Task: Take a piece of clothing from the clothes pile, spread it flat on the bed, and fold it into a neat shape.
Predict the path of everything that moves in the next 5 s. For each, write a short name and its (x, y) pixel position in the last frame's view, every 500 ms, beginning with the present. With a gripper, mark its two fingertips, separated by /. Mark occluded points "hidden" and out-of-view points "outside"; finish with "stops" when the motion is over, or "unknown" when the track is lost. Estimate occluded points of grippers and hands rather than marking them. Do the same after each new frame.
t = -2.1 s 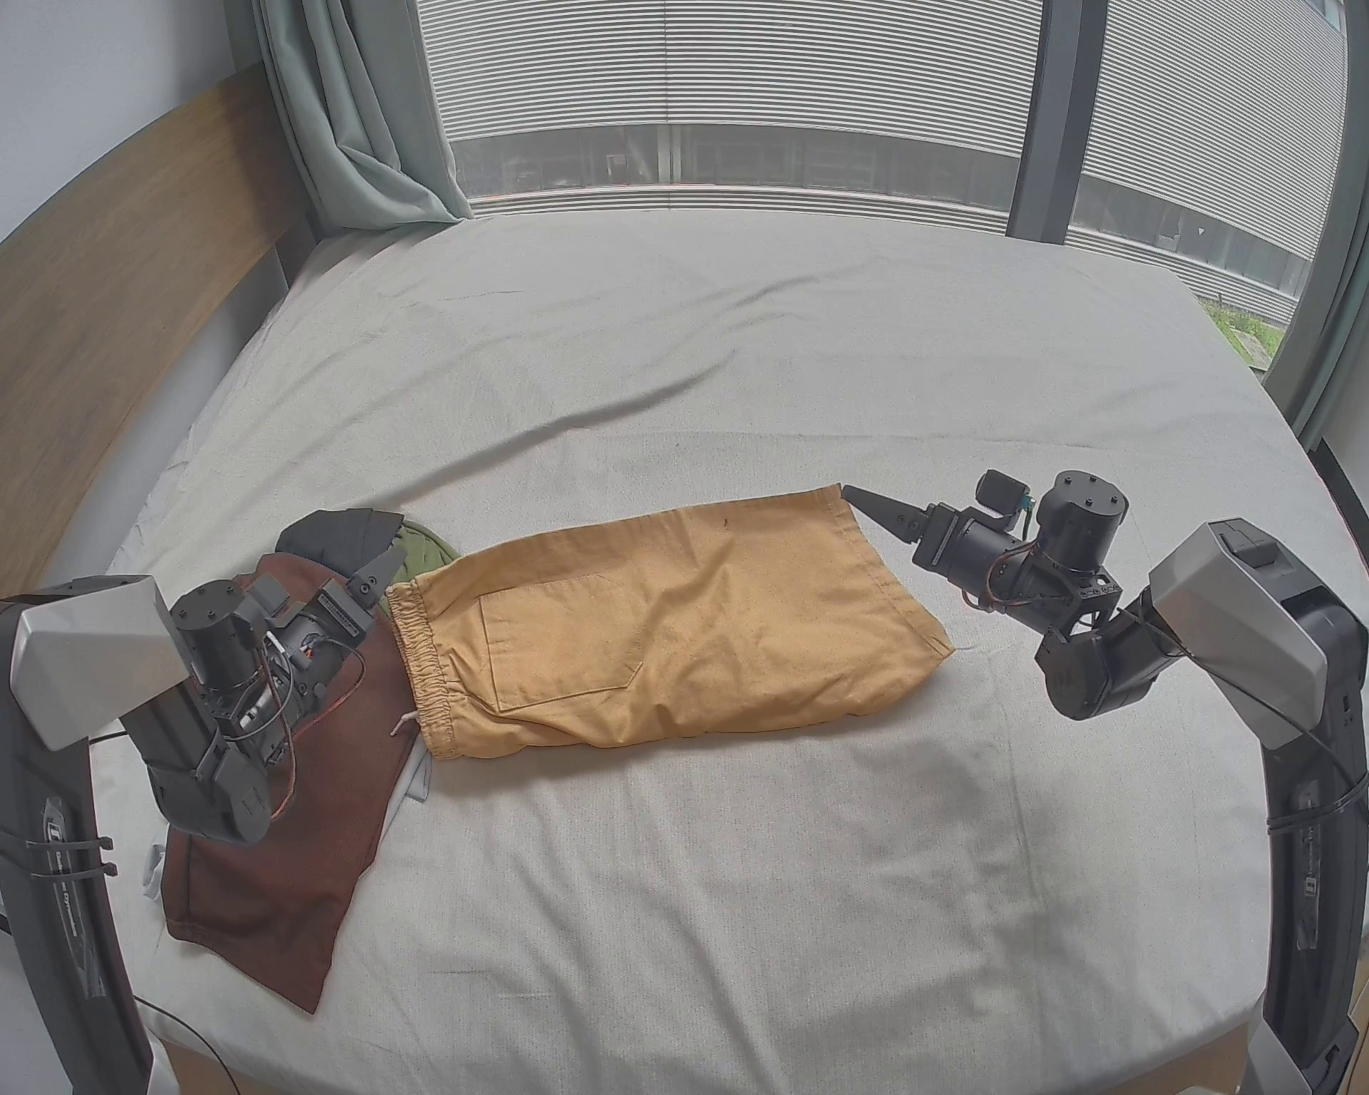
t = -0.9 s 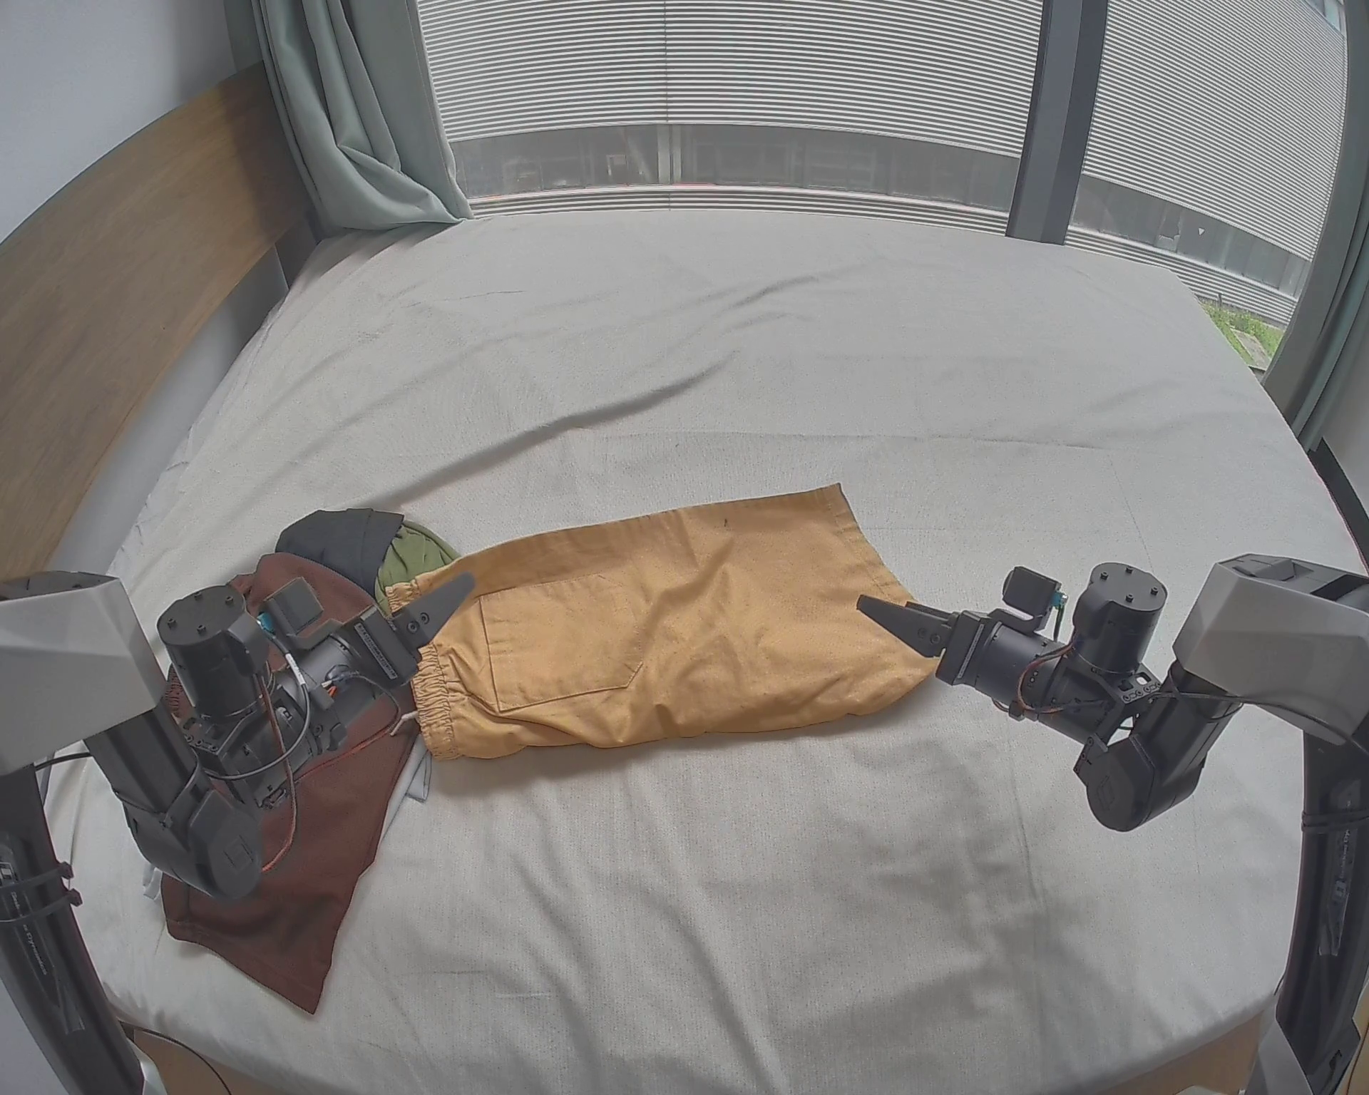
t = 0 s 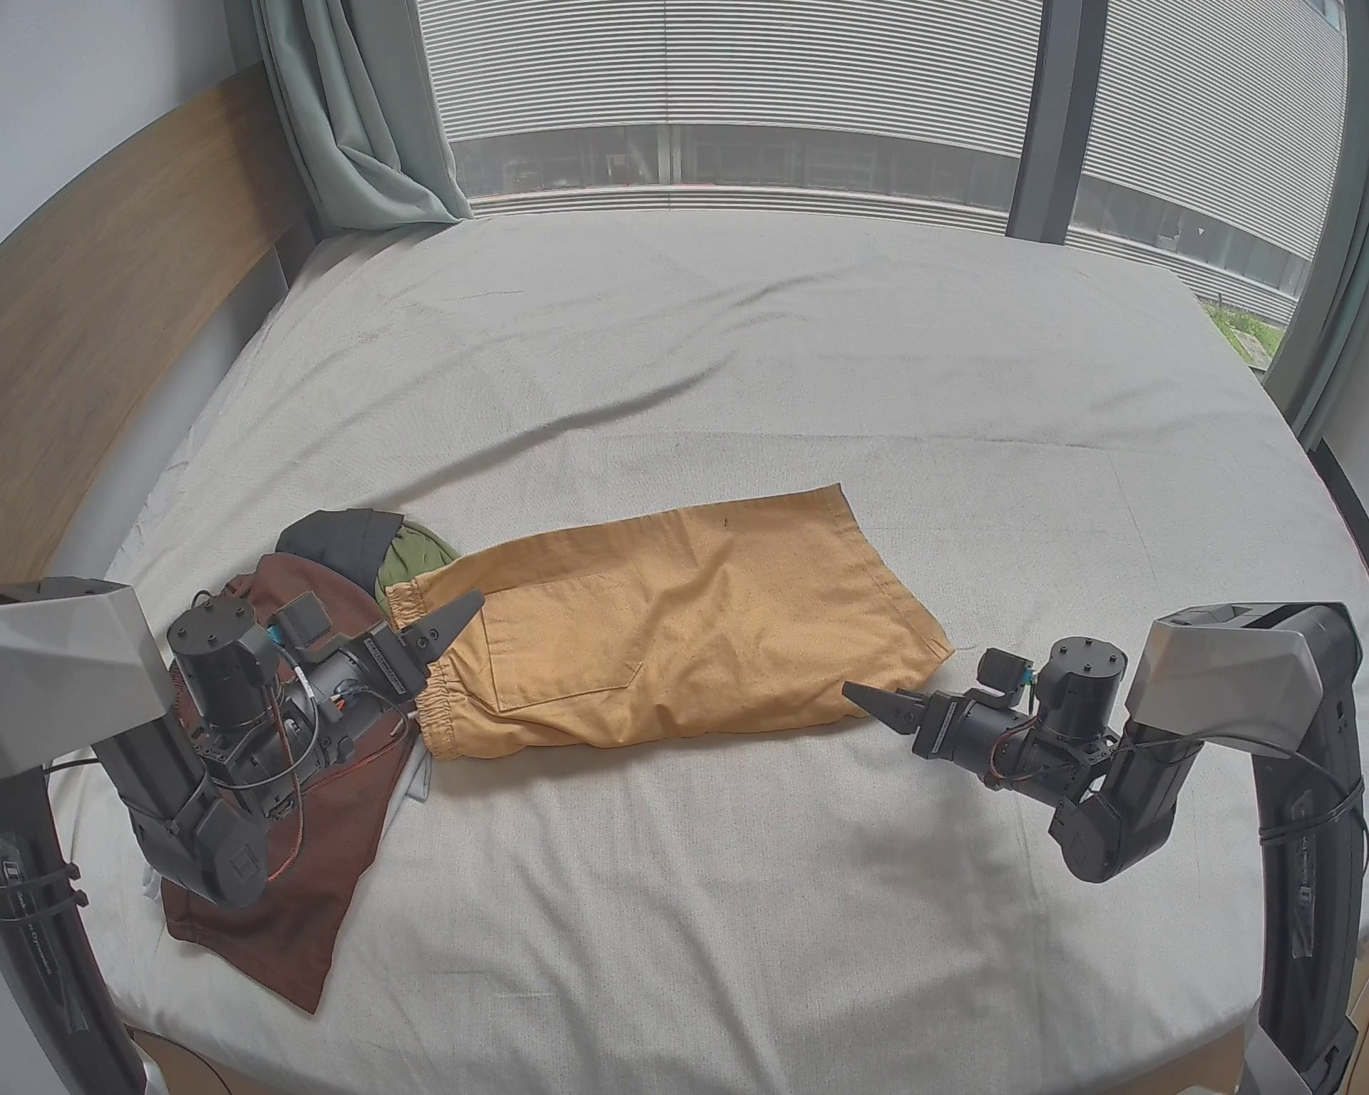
tan shorts: (680, 629) (680, 629) (680, 629) (680, 629) (680, 629) (696, 650) (712, 672) (744, 719) (744, 734) stops
robot's left gripper: (418, 632)/(480, 601) (419, 636)/(481, 606) (419, 636)/(481, 606) (418, 636)/(479, 605) (419, 637)/(481, 607) (422, 643)/(485, 613) (424, 650)/(486, 620) (432, 657)/(494, 629) (440, 658)/(501, 631) (445, 663)/(505, 639) (447, 668)/(509, 651)
robot's right gripper: (848, 683)/(899, 689) (828, 705)/(881, 710) (796, 691)/(848, 703) (764, 677)/(815, 696) (779, 695)/(796, 702) (798, 706)/(801, 707) (827, 747)/(830, 749) (863, 807)/(867, 808) (862, 834)/(866, 835) (817, 866)/(886, 880) (786, 855)/(855, 859)

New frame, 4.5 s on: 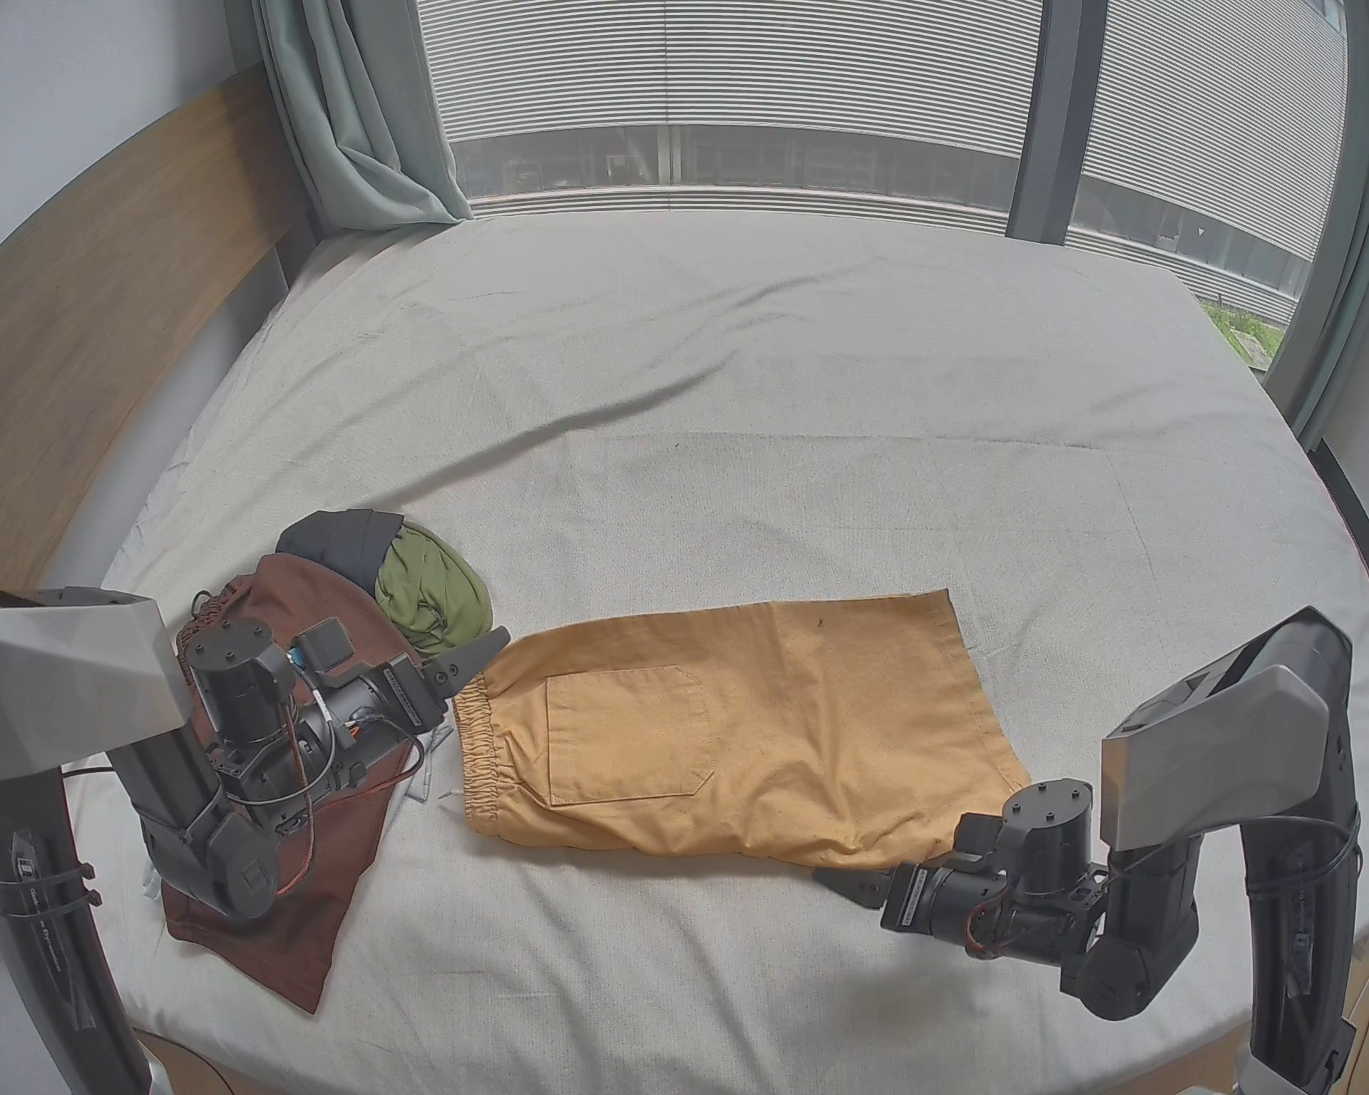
robot's left gripper: (445, 663)/(505, 639) (447, 668)/(509, 651) (448, 684)/(511, 680) (442, 687)/(505, 684) (439, 703)/(501, 698) (452, 767)/(513, 759) (464, 807)/(525, 798) (489, 818)/(545, 792) (506, 789)/(555, 746) (504, 779)/(551, 733) (520, 756)/(527, 750)
robot's right gripper: (817, 866)/(886, 880) (786, 855)/(855, 859) (802, 768)/(855, 773) (870, 699)/(912, 709) (876, 687)/(918, 698) (872, 694)/(915, 705) (868, 704)/(912, 715) (859, 722)/(907, 728) (858, 727)/(906, 733) stops

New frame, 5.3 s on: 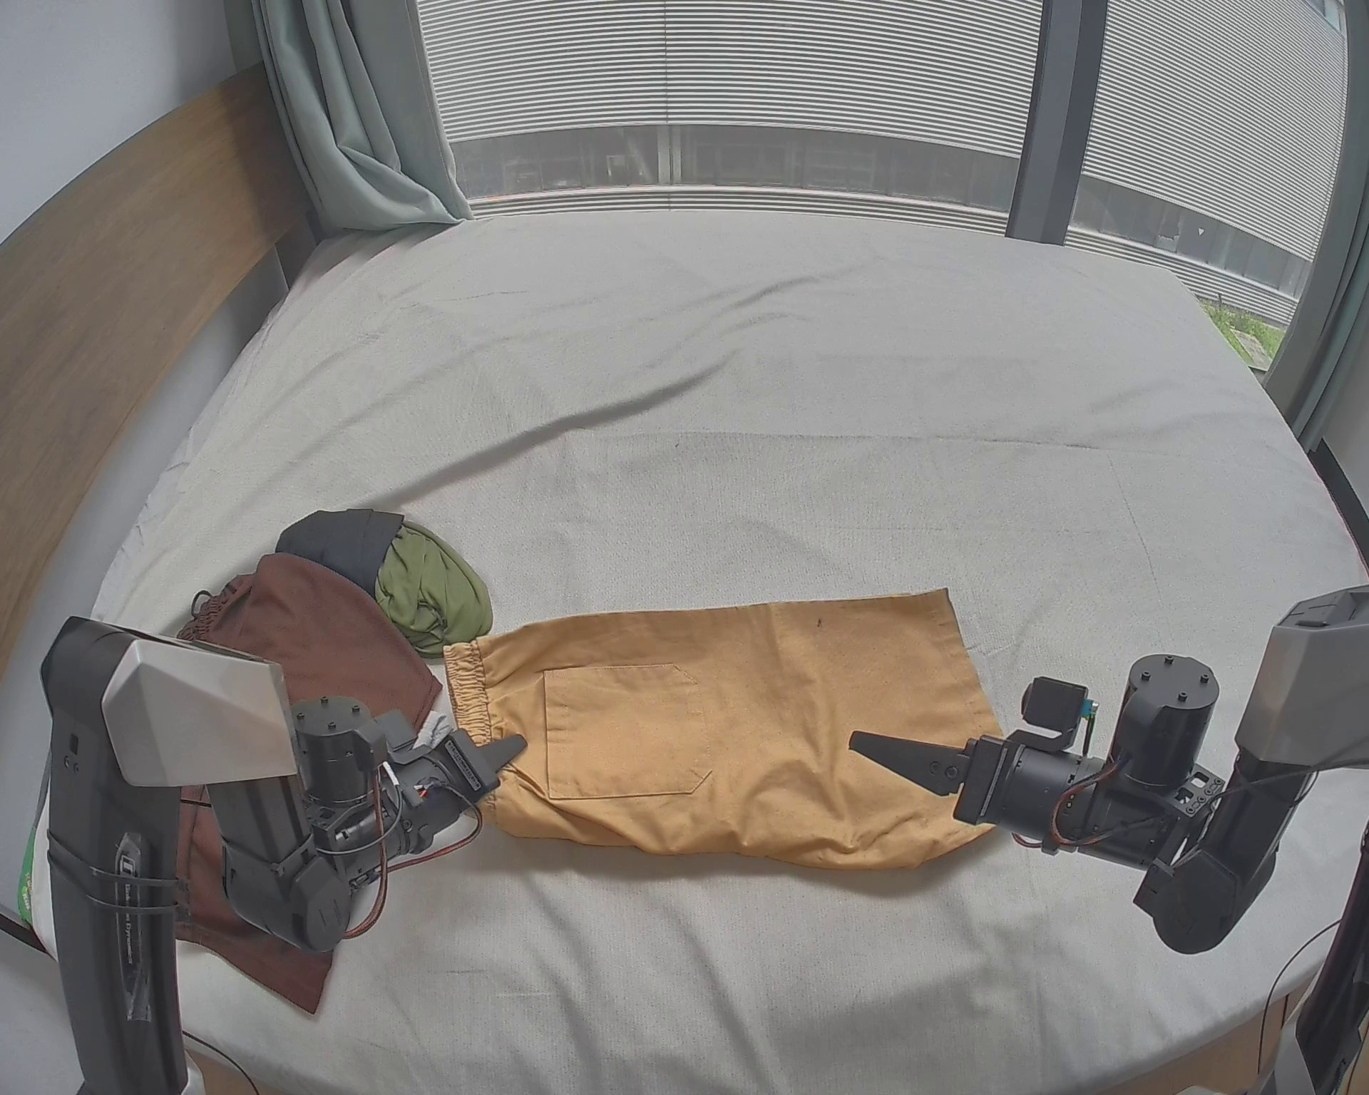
tan shorts: (740, 734) (729, 734) (697, 738) (676, 738) (673, 736) (683, 735) (695, 732) (705, 726) (721, 723) (744, 724) (765, 728)
robot's left gripper: (516, 750)/(523, 744) (502, 745)/(509, 740) (464, 732)/(469, 727) (435, 717)/(441, 711) (429, 711)/(435, 705) (474, 701)/(481, 697) (496, 698)/(503, 694) (517, 672)/(524, 667) (573, 659)/(581, 655) (625, 663)/(634, 659) (677, 664)/(686, 661)
robot's right gripper: (855, 735)/(904, 741) (854, 738)/(903, 744) (854, 739)/(902, 745) (854, 740)/(902, 746) (852, 742)/(901, 747) (853, 740)/(902, 745) (854, 738)/(903, 743) (853, 739)/(901, 744) (857, 729)/(905, 733) (864, 716)/(911, 722) (879, 691)/(924, 700)

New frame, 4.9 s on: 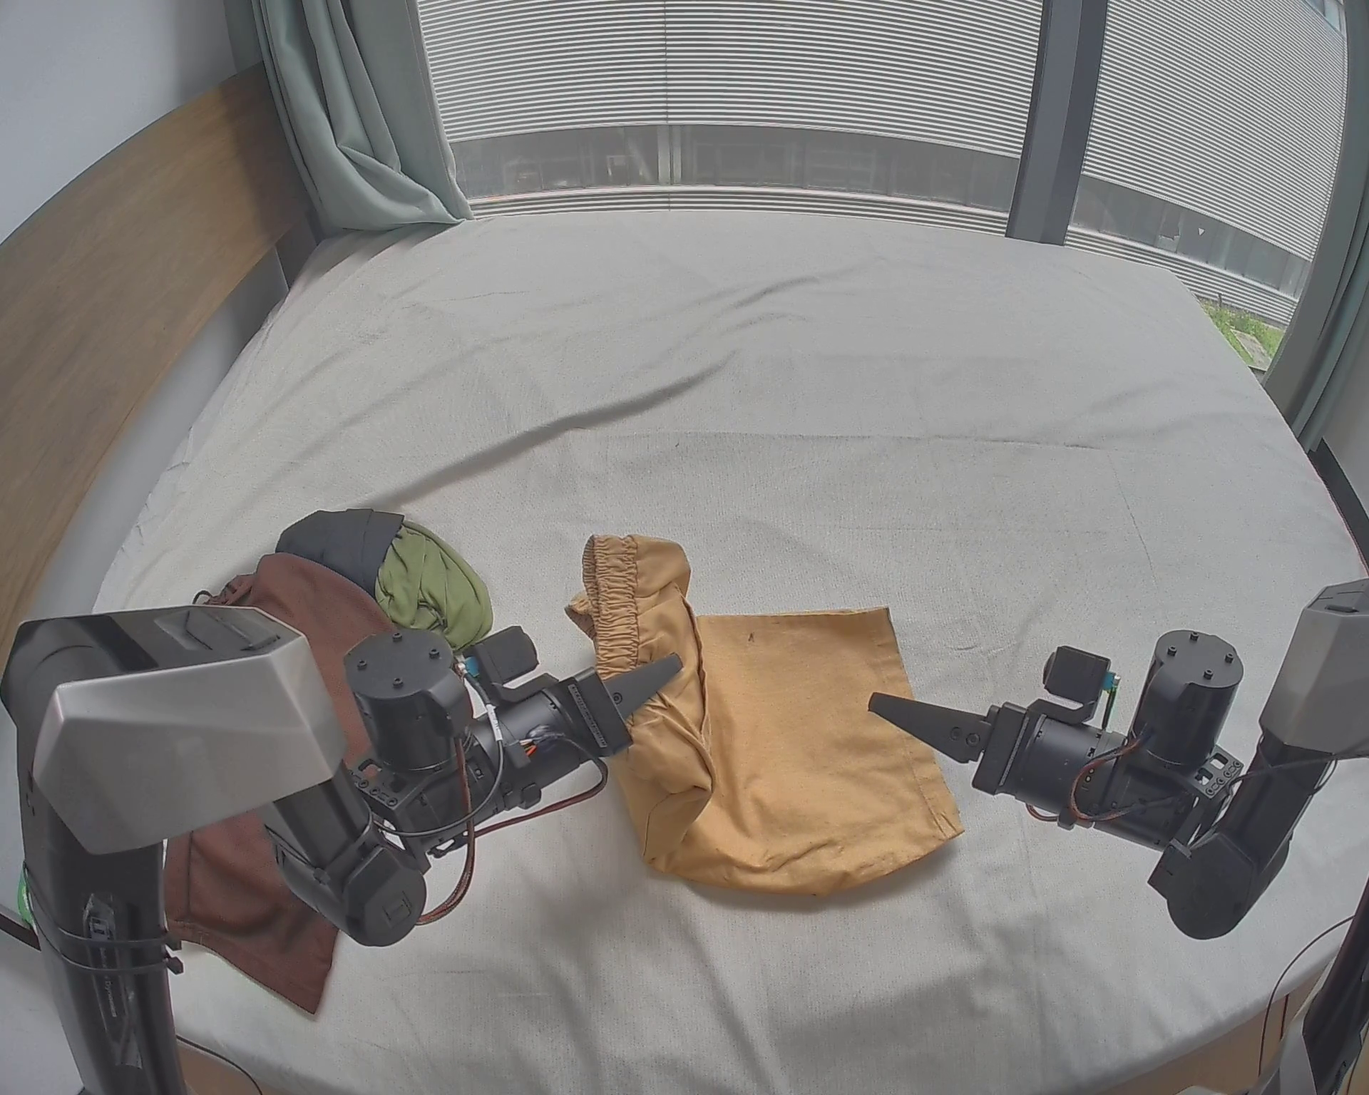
tan shorts: (762, 727) (779, 734) (785, 740) (791, 746) stops
robot's left gripper: (667, 668)/(676, 665) (730, 673)/(739, 668) (779, 715)/(788, 712) (790, 729)/(805, 723) (765, 725)/(834, 701) (698, 713)/(767, 691) (585, 701)/(655, 693) (485, 673)/(553, 675) (417, 674)/(481, 687) (364, 669)/(430, 705) (353, 685)/(419, 737)
robot's right gripper: (875, 697)/(921, 705) (896, 664)/(940, 677) (905, 653)/(948, 669) (907, 648)/(950, 664) (907, 649)/(949, 665) (900, 661)/(943, 675) (889, 676)/(933, 688) (875, 690)/(922, 700) (867, 700)/(914, 709) (863, 708)/(911, 715) (857, 732)/(908, 735)

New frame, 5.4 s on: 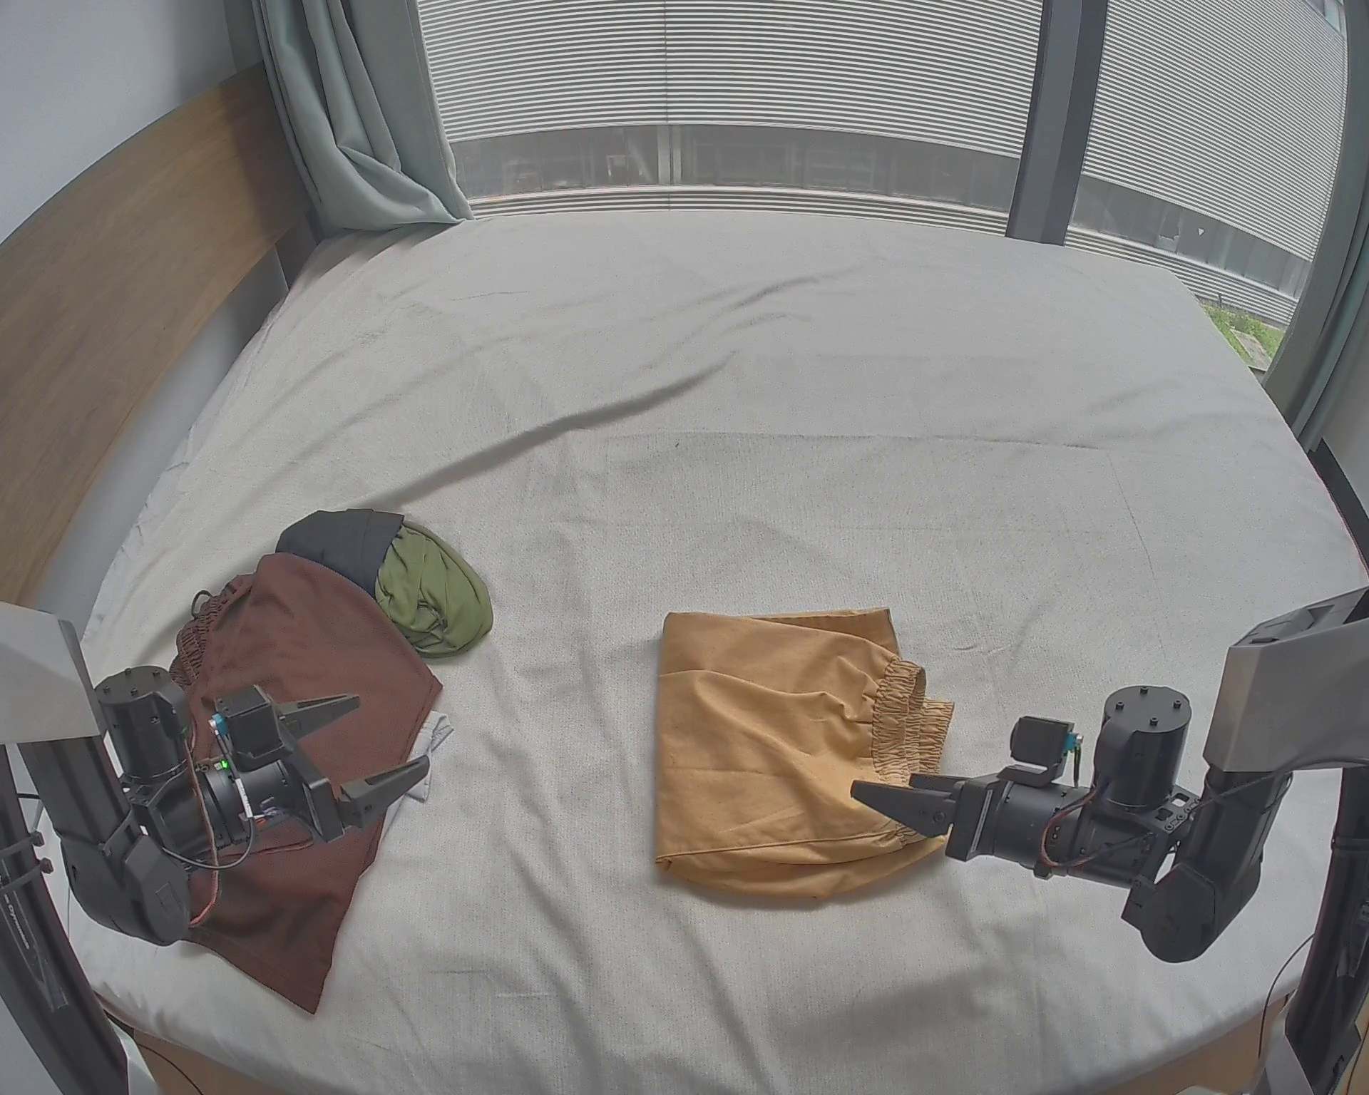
tan shorts: (798, 753) (798, 753) (798, 753) (796, 753) (793, 753) (791, 752) (783, 744) (771, 733) (764, 720) (754, 690) (741, 632)
robot's left gripper: (359, 703)/(424, 763) (361, 712)/(426, 771) (364, 715)/(428, 774) (367, 720)/(430, 778) (368, 722)/(431, 781) (368, 722)/(431, 781) (368, 726)/(431, 785) (371, 731)/(434, 791) (373, 732)/(436, 793) (376, 736)/(439, 797) (381, 740)/(443, 802)
robot's right gripper: (856, 782)/(913, 774) (888, 801)/(947, 790) (899, 809)/(958, 802) (861, 795)/(916, 805) (832, 787)/(889, 798) (856, 797)/(867, 799) (841, 794)/(852, 796) (815, 739)/(825, 740) (814, 711)/(822, 711) (805, 661)/(812, 660) (796, 582)/(802, 584)

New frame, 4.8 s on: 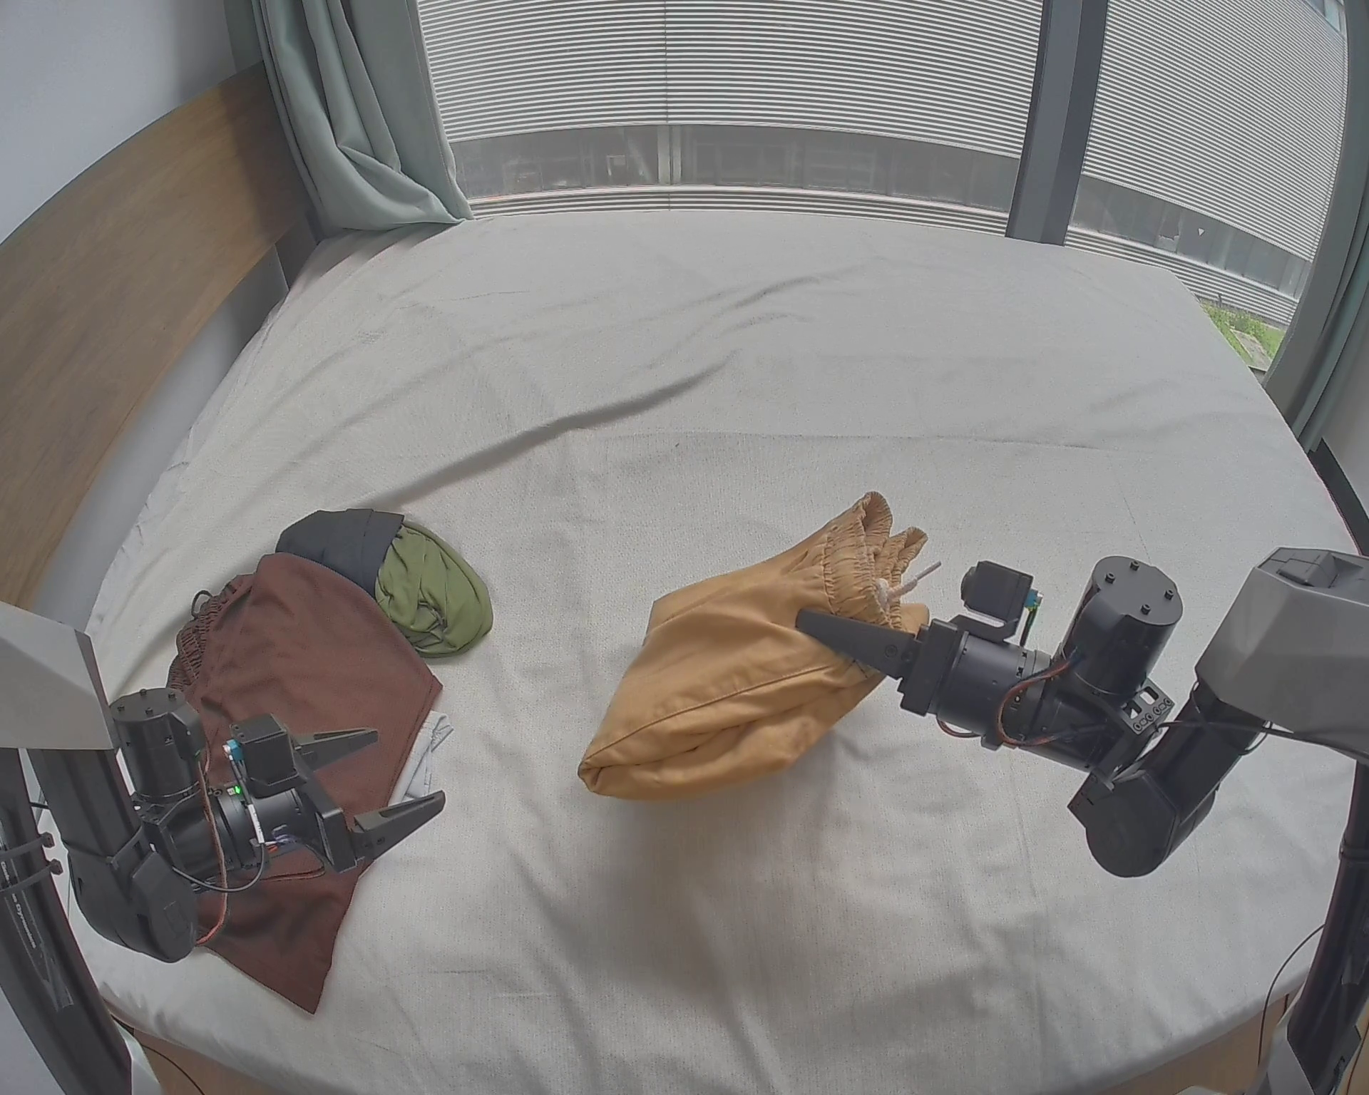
tan shorts: (747, 657) (732, 595) (728, 560) (733, 574) (730, 541) (723, 474) (724, 523) (725, 573) (728, 597) stops
robot's left gripper: (378, 737)/(440, 799) (384, 742)/(447, 805) (387, 744)/(450, 807) stops
robot's right gripper: (802, 613)/(808, 614) (784, 544)/(789, 547) (787, 505)/(791, 508) (775, 535)/(780, 539) (772, 484)/(777, 488) (770, 426)/(774, 431) (763, 562)/(768, 567) (770, 616)/(776, 620) (772, 615)/(802, 633) (777, 710)/(814, 716) (744, 626)/(774, 636)

